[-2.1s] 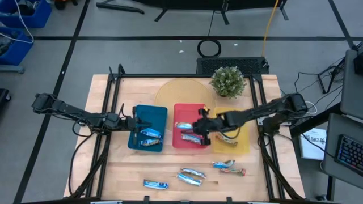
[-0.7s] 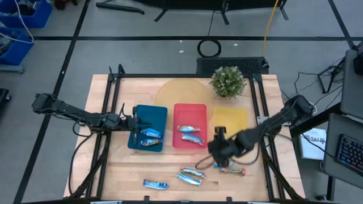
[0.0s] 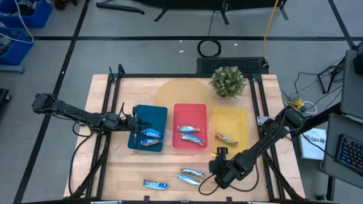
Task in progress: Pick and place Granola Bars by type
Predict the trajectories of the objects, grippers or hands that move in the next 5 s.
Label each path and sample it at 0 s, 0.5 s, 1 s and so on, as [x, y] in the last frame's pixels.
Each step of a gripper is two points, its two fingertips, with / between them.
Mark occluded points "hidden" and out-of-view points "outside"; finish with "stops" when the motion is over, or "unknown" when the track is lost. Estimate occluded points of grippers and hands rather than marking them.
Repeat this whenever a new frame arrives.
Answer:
robot's left gripper: [152, 125]/[152, 127] [152, 125]/[152, 127] [152, 128]/[152, 130] [152, 128]/[152, 130] [152, 128]/[152, 130] [152, 128]/[152, 130] [152, 127]/[152, 129] [150, 112]/[150, 114] [162, 123]/[162, 125] [179, 162]/[177, 168] [184, 177]/[181, 185]
robot's right gripper: [214, 171]/[214, 162] [216, 171]/[216, 161] [214, 170]/[215, 164] [211, 170]/[211, 168] [219, 143]/[219, 142] [220, 141]/[220, 140] [222, 140]/[224, 135] [210, 135]/[210, 134] [210, 126]/[210, 126] [212, 123]/[212, 123] [212, 123]/[212, 123]

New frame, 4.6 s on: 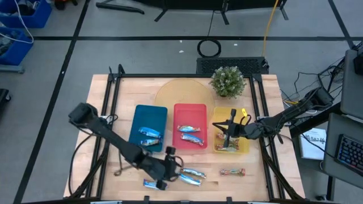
light blue granola bar: [189, 179] [190, 179] [190, 179] [190, 179] [190, 180] [190, 148] [189, 141] stops
light blue granola bar: [192, 139] [192, 139] [192, 139] [192, 139] [192, 139] [192, 139] [191, 142] [190, 145] stops
robot's left gripper: [182, 166]/[180, 174] [184, 176]/[180, 184] [184, 175]/[181, 183] [187, 174]/[185, 180] [185, 179]/[185, 179] [182, 152]/[182, 153] [181, 134]/[181, 135] [184, 136]/[183, 140] [165, 128]/[165, 133] [157, 144]/[157, 144] [158, 141]/[158, 141]

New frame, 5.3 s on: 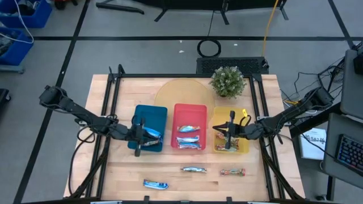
blue and white granola bar: [155, 185] [155, 185] [155, 185] [155, 185] [155, 185] [157, 182] [150, 152] [147, 138] [146, 137] stops
robot's left gripper: [158, 140]/[158, 140] [157, 149]/[157, 149] [157, 164]/[157, 171] [157, 180]/[155, 190] [156, 178]/[155, 188] [156, 181]/[155, 183] [144, 148]/[144, 150] [143, 134]/[143, 136] [148, 133]/[148, 139] [159, 133]/[159, 133] [158, 132]/[158, 133]
robot's right gripper: [212, 126]/[212, 126] [212, 127]/[212, 127] [212, 126]/[212, 126] [212, 126]/[212, 126] [212, 126]/[212, 126] [212, 126]/[212, 126] [212, 126]/[212, 126] [212, 126]/[212, 126] [212, 126]/[212, 126] [211, 127]/[211, 127] [200, 139]/[200, 139]

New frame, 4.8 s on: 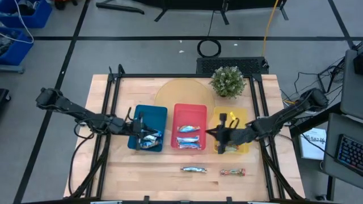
light blue granola bar: [194, 169] [194, 169] [194, 169] [194, 168] [192, 168] [189, 158] [186, 133] stops
robot's right gripper: [205, 131]/[205, 131] [191, 161]/[190, 157] [193, 175]/[193, 166] [195, 172]/[195, 166] [196, 168]/[196, 166] [189, 164]/[189, 163] [190, 136]/[190, 135] [192, 138]/[193, 133] [214, 154]/[214, 149] [224, 178]/[225, 169] [229, 178]/[230, 168]

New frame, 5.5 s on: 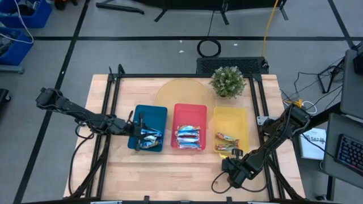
robot's left gripper: [158, 132]/[157, 134] [158, 132]/[157, 134] [158, 132]/[157, 134] [158, 131]/[157, 133] [158, 131]/[158, 132] [157, 130]/[157, 130] [150, 122]/[150, 122] [148, 122]/[148, 122] [145, 119]/[145, 119] stops
robot's right gripper: [231, 171]/[231, 167] [225, 161]/[225, 160] [227, 139]/[227, 138] [223, 139]/[224, 132] [220, 131]/[220, 128] [226, 120]/[226, 120] [231, 118]/[231, 118] stops

